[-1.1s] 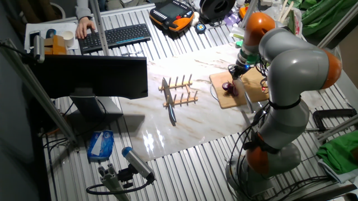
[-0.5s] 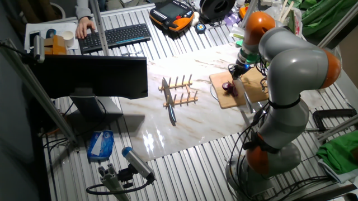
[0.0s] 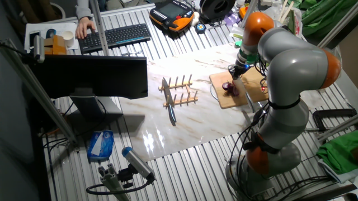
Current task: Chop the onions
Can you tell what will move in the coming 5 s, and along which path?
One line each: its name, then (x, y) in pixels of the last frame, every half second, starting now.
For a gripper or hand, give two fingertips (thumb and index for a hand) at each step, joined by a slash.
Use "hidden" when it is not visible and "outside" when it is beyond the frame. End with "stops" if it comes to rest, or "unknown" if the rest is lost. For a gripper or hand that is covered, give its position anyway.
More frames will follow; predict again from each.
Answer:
steel cleaver: (242, 90) (242, 90) (242, 89) (241, 89) (239, 90) (232, 90) (225, 89) (217, 88) (209, 89) (200, 91) (196, 92)
black robot gripper: (234, 79)/(237, 78) (234, 80)/(237, 79) (233, 80)/(236, 79) (232, 79)/(235, 78) (231, 79)/(233, 78) (225, 80)/(228, 79) (218, 78)/(221, 77) (211, 76)/(214, 75) (203, 76)/(206, 76) (195, 78)/(198, 77) (192, 79)/(195, 78)

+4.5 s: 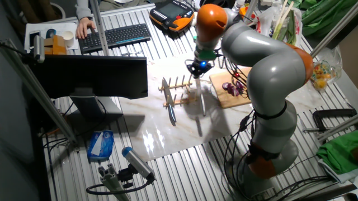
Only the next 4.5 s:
steel cleaver: (200, 91) (196, 92) (193, 92) (192, 93) (192, 94) (192, 91) stops
black robot gripper: (195, 78)/(198, 77) (192, 79)/(195, 78) (189, 80)/(191, 79) (188, 81)/(191, 80) (187, 82)/(190, 81) (186, 82)/(190, 82) (185, 81)/(195, 80) (190, 77)/(202, 76) (200, 71)/(210, 70) (205, 70)/(216, 69)
human hand: (94, 30)/(86, 37) (94, 30)/(86, 37) (94, 30)/(86, 37) (94, 30)/(86, 37) (94, 30)/(86, 37) (94, 30)/(86, 37) (94, 30)/(86, 37) (94, 30)/(86, 37) (95, 29)/(87, 35) (128, 21)/(128, 28)

